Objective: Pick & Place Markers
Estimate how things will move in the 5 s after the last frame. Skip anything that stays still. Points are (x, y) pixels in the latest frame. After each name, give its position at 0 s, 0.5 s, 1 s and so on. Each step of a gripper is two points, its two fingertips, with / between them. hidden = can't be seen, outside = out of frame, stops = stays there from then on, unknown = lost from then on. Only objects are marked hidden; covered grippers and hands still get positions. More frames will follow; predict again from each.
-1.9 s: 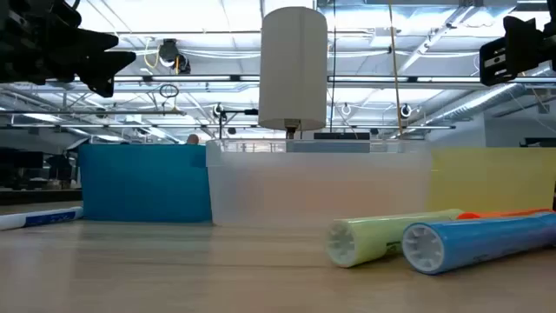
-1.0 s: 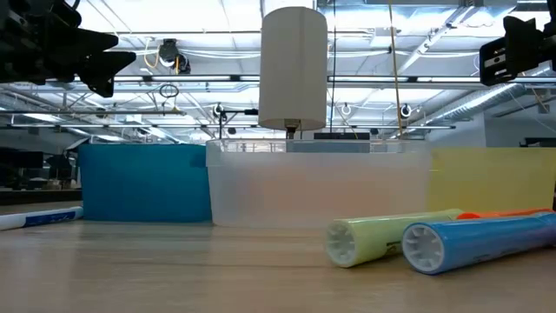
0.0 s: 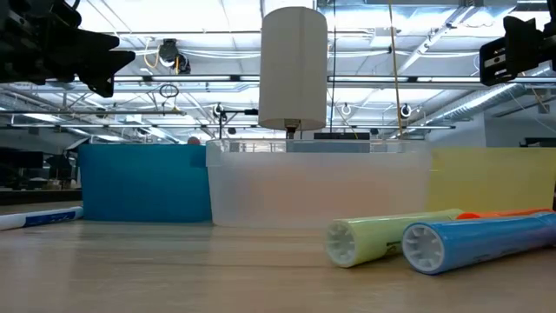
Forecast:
robot's right gripper: outside/(506, 63) outside/(506, 63) outside/(506, 64) outside/(506, 64) outside/(506, 63) outside/(506, 51) outside outside/(488, 3) outside outside outside

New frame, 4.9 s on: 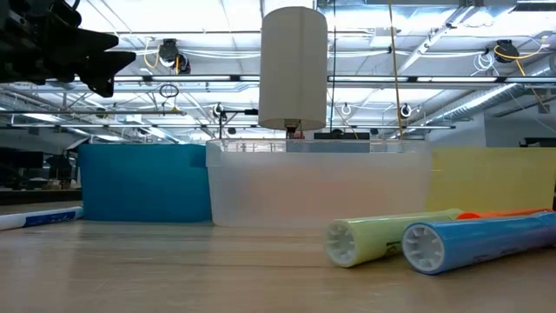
pale green marker: (395, 237) (395, 237) (395, 237) (394, 237) (387, 235) (384, 235) (350, 231) stops
light blue marker: (482, 241) (482, 241) (482, 241) (481, 241) (472, 240) (467, 239) (419, 232) (427, 234) (442, 236) (455, 238) (455, 238)
orange marker with white end: hidden hidden hidden hidden (553, 226) (553, 226) (467, 237) (501, 242) (510, 244) (518, 245) (520, 246)
bright orange marker: (506, 222) (506, 222) (506, 222) (505, 222) (498, 221) (493, 221) (454, 218) (460, 218) (473, 219) (484, 220) (484, 220)
purple marker: hidden hidden hidden hidden hidden hidden hidden hidden hidden (399, 5) (349, 19)
robot's left gripper: (134, 56)/(117, 42) (133, 55)/(117, 42) (135, 56)/(116, 41) (134, 56)/(117, 42) (134, 56)/(117, 41) (135, 56)/(116, 41) (135, 56)/(116, 40) (135, 56)/(116, 40) (135, 56)/(116, 41) (132, 28)/(115, 16) (135, 26)/(116, 7)
robot's right gripper: outside outside outside outside outside outside outside outside outside (368, 22)/(364, 26) (351, 38)/(348, 41)

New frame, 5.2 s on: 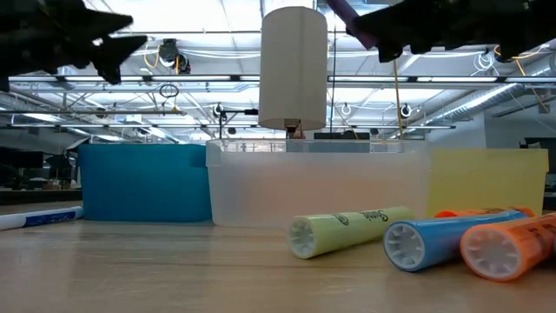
purple marker: (351, 17) (325, 0) (294, 0) (292, 0) (291, 1) (291, 2) (291, 2) (267, 25) (206, 85) (169, 120) hidden
robot's left gripper: (150, 41)/(137, 24) (199, 14)/(188, 7) outside outside outside outside outside outside (204, 73)/(205, 65) (184, 124)/(191, 98) (197, 82)/(198, 50)
robot's right gripper: (348, 30)/(345, 34) outside/(309, 0) (281, 11)/(282, 13) (282, 10)/(283, 12) (282, 10)/(282, 12) (281, 12)/(282, 14) (281, 12)/(282, 14) (284, 35)/(286, 39) (328, 15)/(331, 19) outside outside

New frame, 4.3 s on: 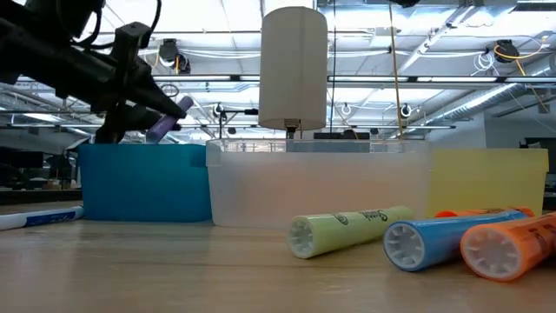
robot's left gripper: (182, 128)/(186, 115) (193, 98)/(197, 65) (198, 74)/(199, 43) (194, 73)/(195, 41) (196, 104)/(201, 74) (208, 65)/(208, 30) outside outside outside outside outside

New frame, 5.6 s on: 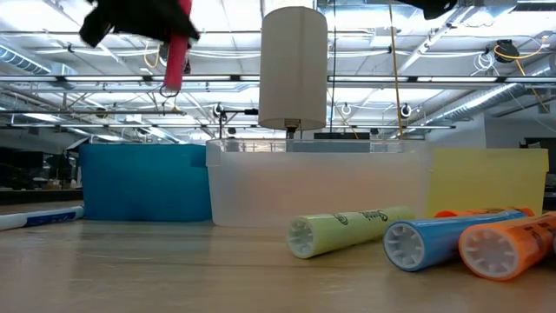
light blue marker: (455, 238) (455, 238) (455, 238) (447, 238) (436, 237) (431, 236) (429, 235) stops
orange marker with white end: (518, 245) (518, 245) (518, 245) (509, 244) (499, 244) (493, 243) (488, 241) (483, 240) stops
bright orange marker: (484, 220) (484, 220) (484, 220) (474, 220) (461, 219) stops
robot's left gripper: (194, 54)/(200, 48) (176, 152)/(184, 149) (186, 148)/(204, 139) outside outside outside outside outside outside outside outside
robot's right gripper: outside/(374, 3) outside/(399, 0) (485, 12)/(436, 27) outside/(518, 137) outside outside outside outside outside outside outside

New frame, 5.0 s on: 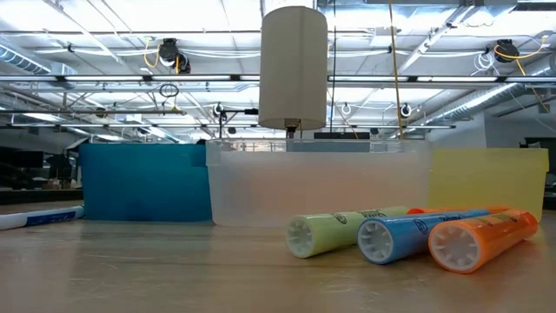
light blue marker: (426, 235) (433, 236) (449, 238) (453, 239) (453, 239) (453, 239) (447, 238) (438, 237) (448, 239) (473, 243) (475, 244)
orange marker with white end: (482, 240) (493, 242) (517, 246) (517, 246) (517, 246) (517, 246) (516, 246) (524, 248) (539, 252) hidden hidden
bright orange marker: (459, 219) (463, 219) (476, 220) (479, 220) (479, 220) (479, 220) (473, 220) (465, 220) (473, 220) (483, 221) (483, 221)
teal blue marker: hidden (227, 4) (268, 16) (191, 61) (176, 113) hidden hidden hidden hidden hidden hidden
robot's left gripper: outside outside outside (202, 43)/(203, 35) (197, 90)/(202, 73) (209, 47)/(209, 2) (211, 1)/outside (212, 3)/outside (212, 7)/outside stops
robot's right gripper: outside outside outside outside outside outside/(442, 23) outside/(511, 223) outside/(510, 264) outside outside outside

